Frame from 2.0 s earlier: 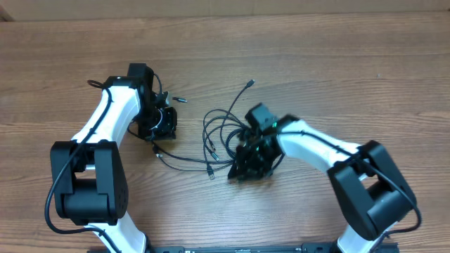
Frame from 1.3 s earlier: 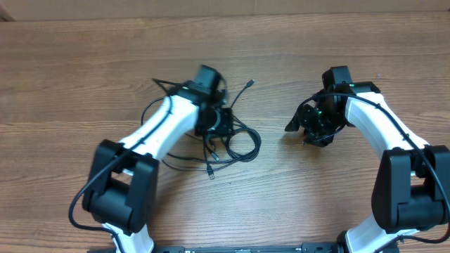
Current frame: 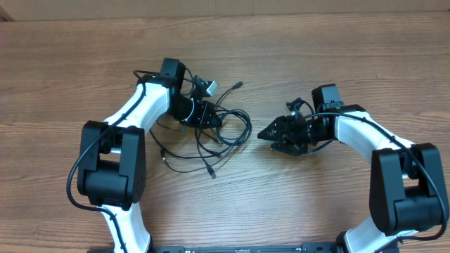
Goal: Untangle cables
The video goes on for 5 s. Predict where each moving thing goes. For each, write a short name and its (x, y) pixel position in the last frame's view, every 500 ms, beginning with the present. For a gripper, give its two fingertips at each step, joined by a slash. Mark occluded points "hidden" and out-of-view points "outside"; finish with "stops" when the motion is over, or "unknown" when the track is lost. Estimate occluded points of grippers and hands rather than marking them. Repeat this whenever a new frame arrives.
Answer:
robot's left gripper: (221, 124)/(222, 124) (224, 124)/(224, 124) (228, 125)/(229, 125) (233, 124)/(233, 124) (233, 125)/(233, 125) (234, 125)/(234, 125) (234, 125)/(234, 125) (234, 126)/(234, 126) (217, 118)/(217, 118) (223, 118)/(223, 118) (222, 118)/(222, 118)
robot's right gripper: (260, 138)/(271, 147) (252, 139)/(256, 142) (251, 144)/(256, 147) (256, 141)/(262, 145) (254, 142)/(262, 146) (250, 143)/(257, 147) (248, 140)/(257, 144) (259, 134)/(269, 138) (279, 120)/(290, 128) (249, 131)/(257, 135) (243, 137)/(250, 140)

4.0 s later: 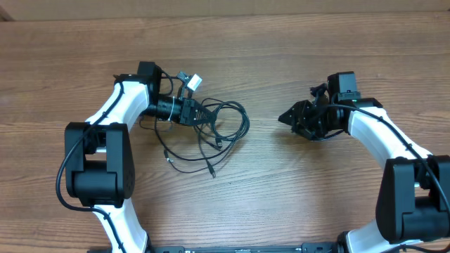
tangled black cables: (211, 133) (211, 134) (212, 134) (212, 134) (211, 132) (211, 130) (211, 131) (210, 130) (210, 129) (212, 130) (221, 131)
robot's right gripper: (279, 120)/(290, 128) (249, 131)/(257, 135) (243, 137)/(250, 140) (231, 134)/(236, 135) (222, 126)/(227, 129) (220, 120)/(225, 123) (220, 117)/(225, 120) (217, 113)/(222, 117) (217, 109)/(222, 113) (221, 116)/(221, 117) (233, 129)/(233, 129)

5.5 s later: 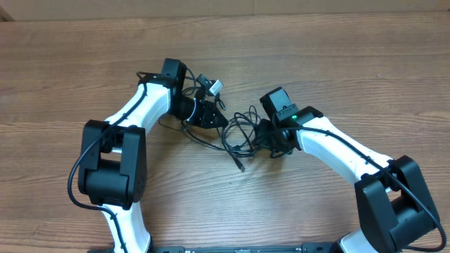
tangled black cables: (232, 134) (230, 134) (229, 133) (227, 133) (226, 130) (223, 128) (218, 125) (230, 125) (231, 126) (232, 126) (236, 128)
robot's left gripper: (225, 122)/(225, 122) (201, 122)/(204, 121) (221, 123)/(229, 125) (231, 125)/(236, 127) (228, 128)/(228, 128) (199, 121)/(199, 121) (203, 120)/(203, 120) (227, 123)/(227, 123) (227, 124)/(228, 124) (227, 124)/(227, 124) (220, 123)/(221, 124)
robot's right gripper: (266, 143)/(266, 143) (296, 141)/(296, 141) (259, 134)/(259, 134) (248, 137)/(248, 137) (268, 143)/(268, 143) (305, 145)/(306, 145) (273, 130)/(287, 134) (259, 137)/(278, 140) (256, 120)/(276, 122) (255, 112)/(275, 113) (271, 124)/(294, 124)

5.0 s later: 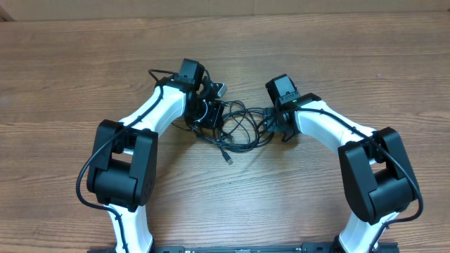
tangled black cables: (236, 128) (250, 124) (265, 126) (256, 125) (258, 125) (259, 125) (259, 125) (255, 127) (220, 128) (220, 125) (224, 123)
robot's left gripper: (220, 123)/(221, 124) (191, 124)/(193, 124) (174, 123)/(184, 120) (211, 100)/(231, 101) (226, 92)/(249, 98) (229, 114)/(250, 121) (228, 114)/(252, 123) (209, 113)/(234, 120) (142, 118)/(168, 114) (136, 125)/(161, 115) (147, 112)/(170, 104)
robot's right gripper: (271, 124)/(294, 124) (302, 129)/(326, 130) (307, 130)/(331, 131) (275, 137)/(298, 135) (280, 139)/(304, 138) (281, 140)/(305, 139) (280, 140)/(306, 139) (281, 144)/(311, 145) (293, 146)/(324, 148) (308, 131)/(338, 141) (290, 124)/(316, 133)

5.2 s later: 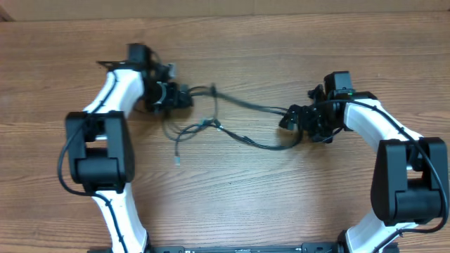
tangled black cables: (226, 122) (235, 121) (237, 122) (230, 122) (229, 123) (231, 124) (231, 124) (231, 124) (231, 124) (230, 125) (225, 128)
robot's left gripper: (174, 108)/(197, 106) (209, 121)/(229, 125) (178, 147)/(198, 147) (163, 130)/(190, 127) (173, 132)/(201, 128) (197, 138)/(225, 136) (212, 145)/(245, 146) (221, 142)/(245, 143) (205, 137)/(206, 137) (192, 137)/(193, 136) (185, 137)/(188, 137)
robot's right gripper: (280, 127)/(305, 136) (262, 134)/(286, 141) (259, 144)/(284, 152) (236, 164)/(261, 168) (244, 156)/(275, 160) (253, 150)/(284, 153) (253, 150)/(285, 153) (251, 138)/(282, 142) (247, 126)/(278, 130) (265, 121)/(271, 123) (242, 164)/(248, 165)

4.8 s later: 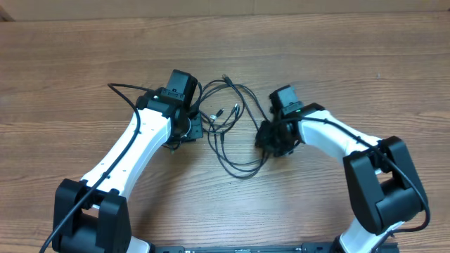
tangled black cables: (229, 126) (219, 131) (221, 135) (222, 136) (221, 135) (220, 135) (220, 135) (219, 139) stops
robot's left gripper: (188, 136)/(191, 135) (176, 140)/(181, 139) (170, 140)/(183, 137) (217, 131)/(225, 130) (239, 131)/(240, 130) (239, 129)/(239, 129) (235, 130)/(235, 130) (231, 145)/(231, 145) (228, 133)/(228, 133) (235, 135)/(248, 133) (230, 132)/(237, 131)
robot's right gripper: (257, 147)/(263, 149) (219, 184)/(227, 184) (226, 156)/(239, 157) (286, 117)/(312, 131) (290, 117)/(316, 131) stops

